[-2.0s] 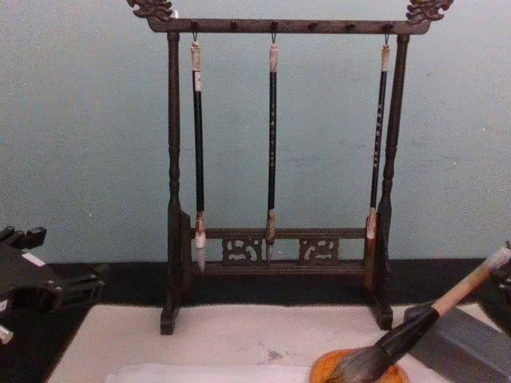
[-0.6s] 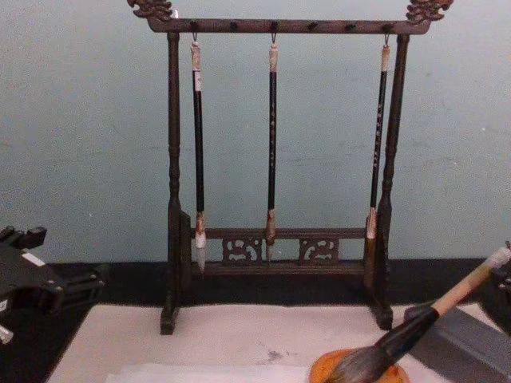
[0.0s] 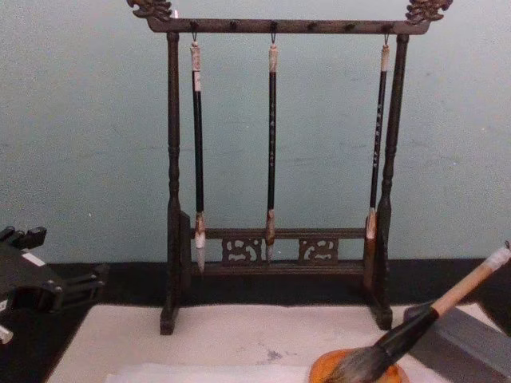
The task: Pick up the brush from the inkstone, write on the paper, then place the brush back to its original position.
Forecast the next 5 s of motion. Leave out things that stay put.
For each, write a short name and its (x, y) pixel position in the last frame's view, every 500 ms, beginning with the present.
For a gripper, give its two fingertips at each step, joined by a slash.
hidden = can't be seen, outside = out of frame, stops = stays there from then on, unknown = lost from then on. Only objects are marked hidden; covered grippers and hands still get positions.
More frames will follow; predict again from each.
large calligraphy brush: (414, 325) (414, 325) (414, 325) (414, 325) (414, 325) (414, 325) (414, 325) (414, 325) (415, 318) (417, 308) (409, 272)
robot's right gripper: outside outside outside (480, 238)/(503, 286) (463, 237)/(487, 283) (463, 237)/(486, 282) (467, 247)/(480, 272) (474, 256)/(478, 264) (474, 256)/(478, 265) (468, 237)/(473, 244) (457, 175)/(463, 182)

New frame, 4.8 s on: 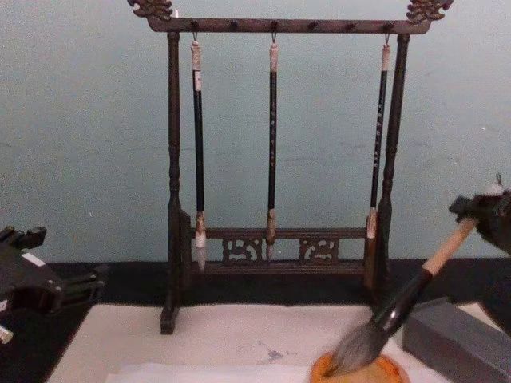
large calligraphy brush: (412, 290) (403, 243) (356, 263) (316, 283) (305, 298) (314, 304) (323, 310) (318, 313) (314, 316) (296, 307) (286, 315)
robot's right gripper: (462, 204)/(467, 211) (443, 130)/(449, 136) (367, 130)/(376, 130) (293, 151)/(303, 146) (279, 169)/(288, 164) (270, 198)/(280, 192) (296, 189)/(306, 184) (293, 218)/(302, 212) (287, 205)/(297, 199) (279, 174)/(289, 170) (265, 185)/(275, 182)

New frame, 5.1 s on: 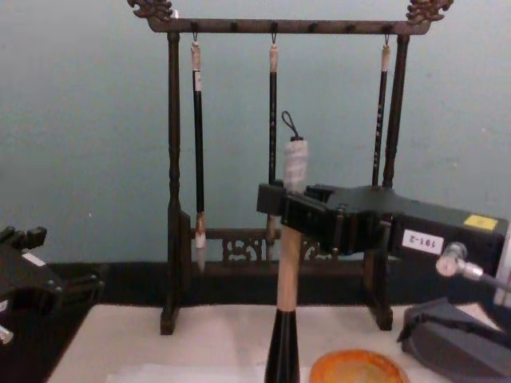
large calligraphy brush: (285, 318) (298, 333) (310, 339) (318, 334) (319, 334) (320, 332) (330, 292) (328, 265) (342, 240) (378, 240) (399, 260)
robot's right gripper: (266, 189)/(276, 185) (279, 216)/(288, 211) (297, 222)/(306, 217) (308, 216)/(318, 212) (309, 217)/(319, 213) (309, 217)/(318, 213) (325, 171)/(334, 168) (320, 142)/(329, 140) (343, 114)/(352, 114) (415, 118)/(423, 124) (468, 163)/(474, 171)

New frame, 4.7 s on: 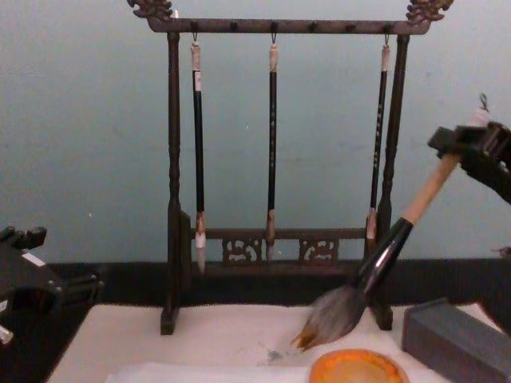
large calligraphy brush: (394, 243) (402, 272) (410, 302) (412, 316) (413, 322) (413, 323) (415, 325) stops
robot's right gripper: (443, 137)/(450, 145) (476, 180)/(481, 189) (472, 221)/(477, 231) (477, 244)/(482, 253) (474, 250)/(479, 259) (476, 253)/(481, 262) (474, 259)/(479, 269) (474, 259)/(479, 268) (466, 247)/(482, 279) (461, 237)/(489, 289) (470, 240)/(498, 294)

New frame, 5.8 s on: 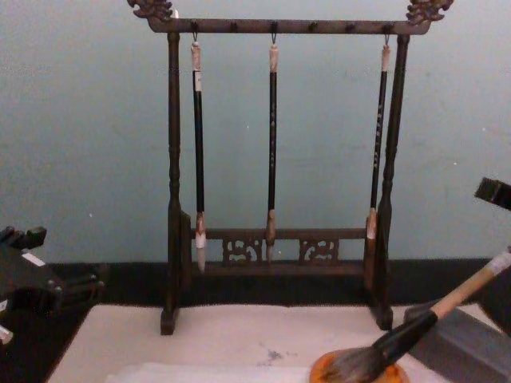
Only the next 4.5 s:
robot's right gripper: (487, 184)/outside (447, 252)/outside (458, 300)/outside stops

